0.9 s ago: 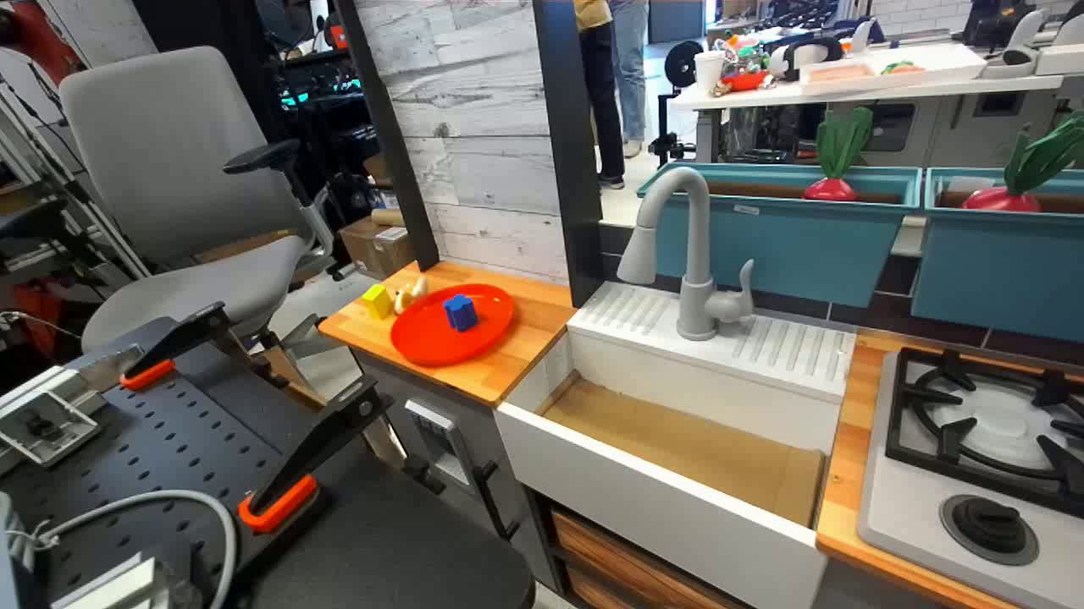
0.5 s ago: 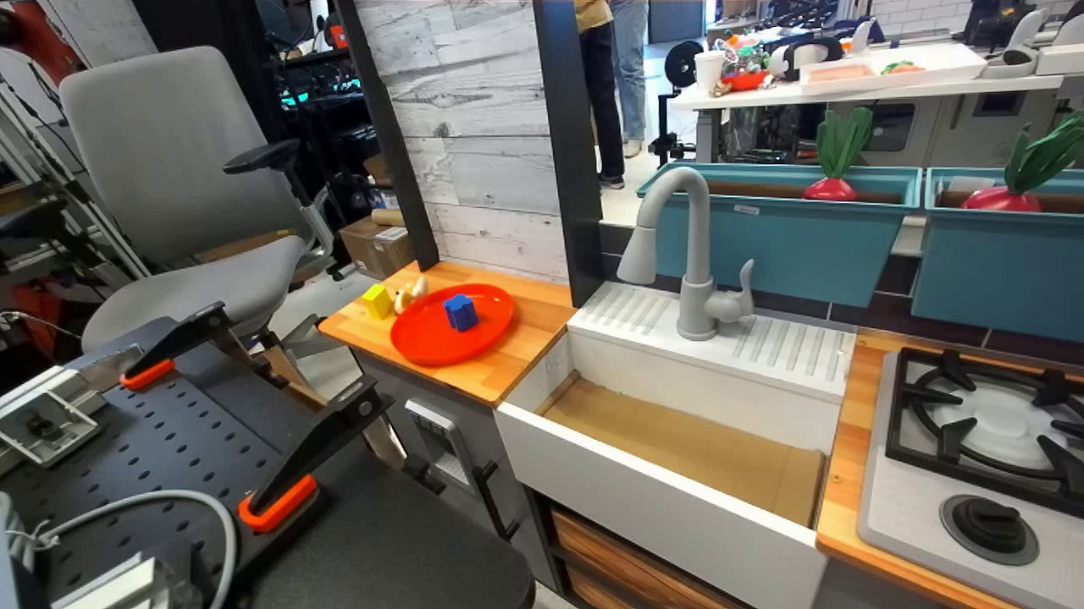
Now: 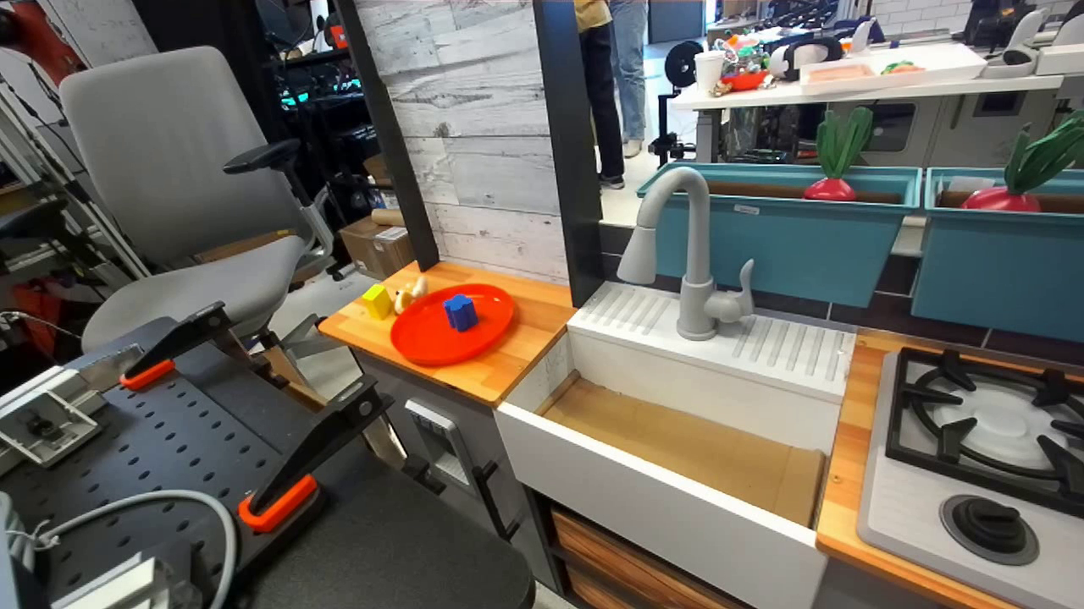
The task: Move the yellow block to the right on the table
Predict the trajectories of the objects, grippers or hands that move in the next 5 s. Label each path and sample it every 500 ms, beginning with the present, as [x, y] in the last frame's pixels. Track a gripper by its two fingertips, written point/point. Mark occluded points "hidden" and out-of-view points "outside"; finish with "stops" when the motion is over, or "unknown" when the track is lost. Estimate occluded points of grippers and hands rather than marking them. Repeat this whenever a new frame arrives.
yellow block: [376, 301] [376, 301] [376, 301] [376, 301] [376, 301] [376, 301] [376, 301] [376, 301] [376, 301] [372, 293] [363, 275]
gripper: outside outside outside [413, 114]/[348, 123] [399, 228]/[340, 230] [405, 233]/[347, 235] [392, 258]/[335, 259] [387, 285]/[333, 287] [392, 297]/[341, 300] [384, 306]/[340, 308] [377, 307]/[360, 308]

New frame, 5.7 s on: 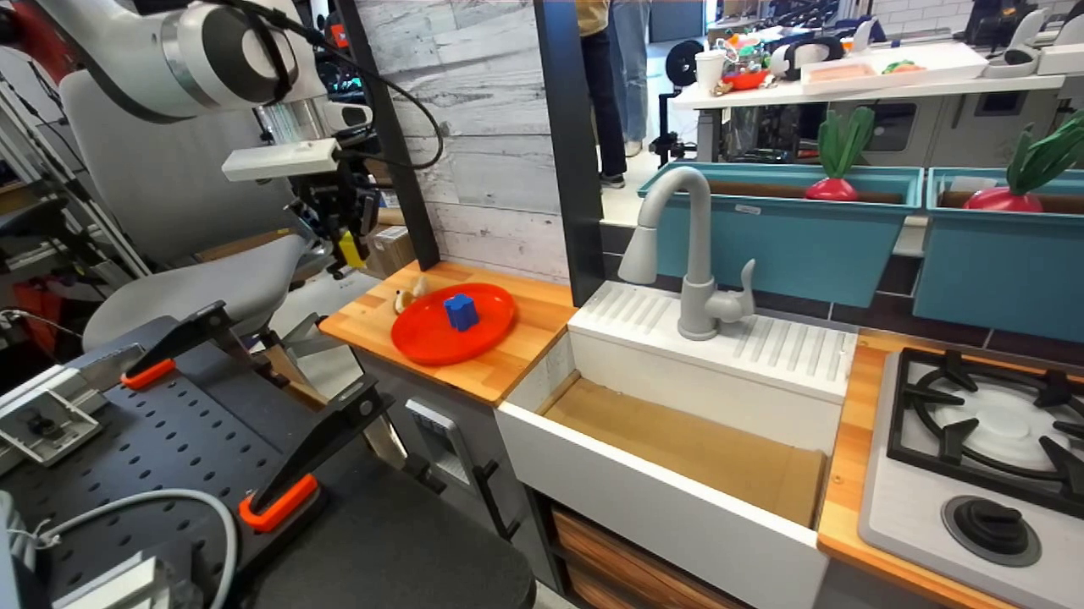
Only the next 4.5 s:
yellow block: [351, 249] [391, 239] [449, 257] [498, 282] [517, 304] [520, 313] [518, 315] [522, 320] stops
gripper: [365, 257]/[348, 259] [404, 246]/[385, 248] [470, 266]/[450, 266] [515, 293]/[494, 290] [531, 318]/[512, 315] [531, 323]/[513, 320] [530, 327]/[511, 323] [534, 328]/[506, 322] [545, 328]/[491, 316] [534, 301]/[481, 293]

